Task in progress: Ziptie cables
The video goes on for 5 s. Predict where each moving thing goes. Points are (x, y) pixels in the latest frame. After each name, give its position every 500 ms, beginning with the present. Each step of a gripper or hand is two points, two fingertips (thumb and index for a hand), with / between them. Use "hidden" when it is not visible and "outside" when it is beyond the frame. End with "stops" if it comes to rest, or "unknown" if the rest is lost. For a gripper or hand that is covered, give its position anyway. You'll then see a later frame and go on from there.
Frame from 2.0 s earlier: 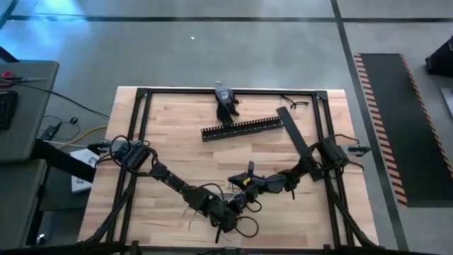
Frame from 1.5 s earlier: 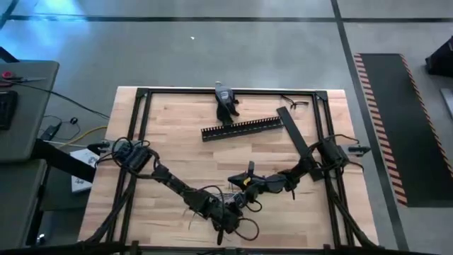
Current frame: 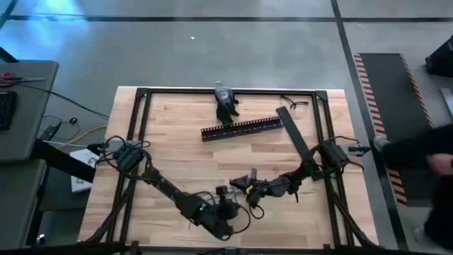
black zip tie: (233, 191) (230, 197) (228, 198) (227, 200) (226, 207) stops
left gripper: (234, 193)/(229, 193) (237, 198)/(230, 194) stops
human hand: (429, 157)/(430, 164) (364, 78)/(362, 85) (283, 42)/(284, 49) (224, 31)/(228, 38) outside outside outside outside outside outside outside

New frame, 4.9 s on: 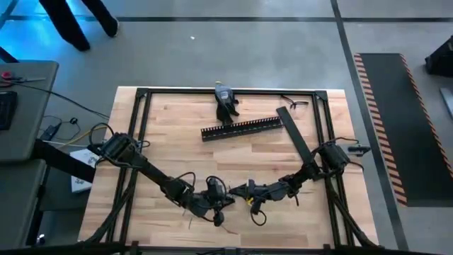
left gripper: (235, 200)/(231, 196) (235, 200)/(231, 196) (235, 200)/(231, 196) (235, 200)/(231, 196) (235, 200)/(231, 196) (235, 200)/(231, 196) (235, 201)/(231, 197) (235, 201)/(231, 197) (235, 201)/(231, 197) (235, 195)/(232, 192) (233, 189)/(231, 187)
right gripper: (229, 191)/(229, 193) (230, 194)/(231, 196) (230, 195)/(231, 197) (229, 191)/(230, 194) (228, 184)/(230, 191) (228, 186)/(230, 191) (229, 191)/(230, 194) (230, 194)/(230, 196) (230, 195)/(231, 197) (239, 187)/(237, 193) (242, 185)/(241, 190)

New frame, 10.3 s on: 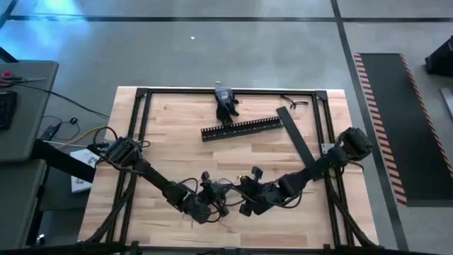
black zip tie: (221, 198) (220, 196) (221, 195) (224, 190) (226, 189) (239, 192) (239, 197) (240, 198) (234, 196) (242, 196) (241, 191)
right gripper: (233, 186)/(234, 188) (243, 188)/(239, 197) (235, 184)/(233, 192) (231, 183)/(230, 187) (233, 184)/(232, 187) (252, 200)/(251, 203) (260, 206)/(260, 212) (245, 186)/(242, 194) (234, 180)/(231, 187) (231, 181)/(229, 185) (241, 193)/(241, 196)

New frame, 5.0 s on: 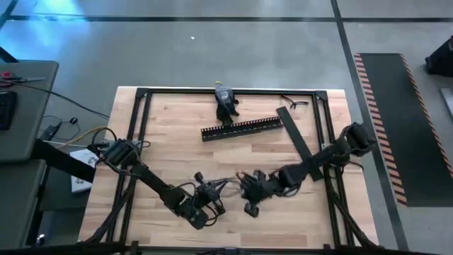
black zip tie: (241, 191) (237, 188) (237, 188) (241, 189) (253, 198) (250, 189) (246, 181) (246, 180) (246, 180) (240, 187) (240, 191)
fastened zip tie: hidden (195, 184) (195, 183) (195, 182) (195, 181) (198, 171) (202, 161) (201, 161) (200, 160) stops
left gripper: (227, 182)/(225, 181) (229, 183)/(226, 182) (229, 184)/(227, 183) (229, 184)/(227, 183) (224, 180)/(222, 178) (228, 181)/(221, 178) (231, 183)/(219, 177) (230, 177)/(220, 172) (228, 175)/(224, 172) stops
right gripper: (241, 193)/(241, 196) (251, 200)/(250, 205) (241, 183)/(238, 190) (233, 180)/(231, 183) (239, 195)/(238, 198) (236, 186)/(235, 188) (233, 176)/(233, 179) (232, 175)/(232, 178) (232, 177)/(232, 179) (240, 187)/(240, 194) (244, 183)/(243, 190)

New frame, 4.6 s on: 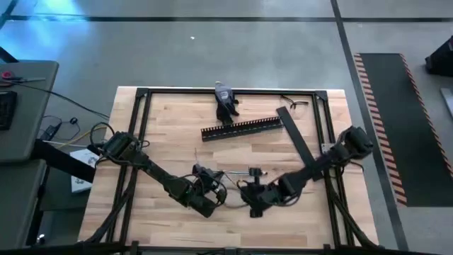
bundle of thin cables: (223, 179) (223, 179) (223, 179) (223, 179) (223, 182) (226, 196) stops
black zip tie: (239, 188) (240, 192) (239, 191) (242, 190) (250, 191) (262, 205) (258, 201) (256, 211) (256, 211) (253, 214) (252, 217)
fastened zip tie: (197, 159) (197, 158) (199, 159) (199, 159) (199, 161) (195, 215) (196, 215) (197, 216) (197, 216) (195, 227) (195, 228)
left gripper: (224, 173)/(222, 171) (226, 173)/(224, 171) (227, 174)/(225, 171) (228, 174)/(226, 171) (229, 177)/(226, 175) (224, 176)/(214, 174) (221, 186)/(211, 180) (214, 191)/(208, 189) (214, 196)/(208, 198) (210, 205)/(203, 206) (213, 205)/(207, 206)
right gripper: (242, 190)/(242, 197) (245, 181)/(243, 188) (231, 170)/(229, 178) (230, 174)/(229, 177) (235, 182)/(234, 184) (247, 200)/(246, 202) (244, 194)/(243, 196) (248, 197)/(246, 199) (249, 196)/(248, 198) (252, 198)/(251, 200) (258, 195)/(257, 197)

